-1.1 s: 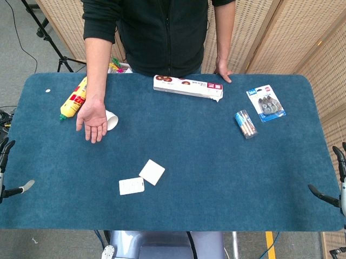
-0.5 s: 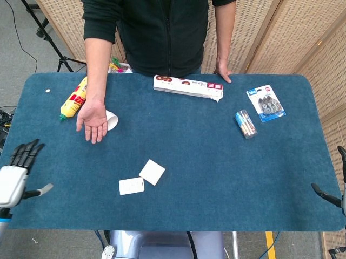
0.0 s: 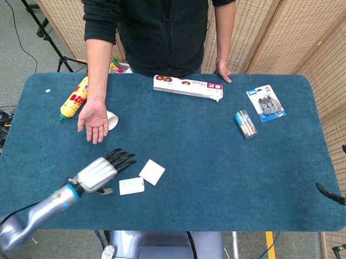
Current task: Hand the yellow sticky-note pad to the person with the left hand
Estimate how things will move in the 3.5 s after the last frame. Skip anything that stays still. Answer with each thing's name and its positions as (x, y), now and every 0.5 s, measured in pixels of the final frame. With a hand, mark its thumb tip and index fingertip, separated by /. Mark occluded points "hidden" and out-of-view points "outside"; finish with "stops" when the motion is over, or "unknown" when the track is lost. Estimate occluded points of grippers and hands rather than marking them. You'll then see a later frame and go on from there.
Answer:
pale yellow sticky-note pad: (152, 172) (152, 172) (152, 172) (152, 169) (148, 160) (110, 141) (95, 132) (94, 130)
left robot hand: (112, 190)/(136, 162) (142, 184)/(171, 161) (149, 184)/(174, 163) (152, 180)/(168, 165) (147, 172)/(162, 159) (111, 153)/(126, 139) (96, 145)/(109, 125) (97, 145)/(112, 111)

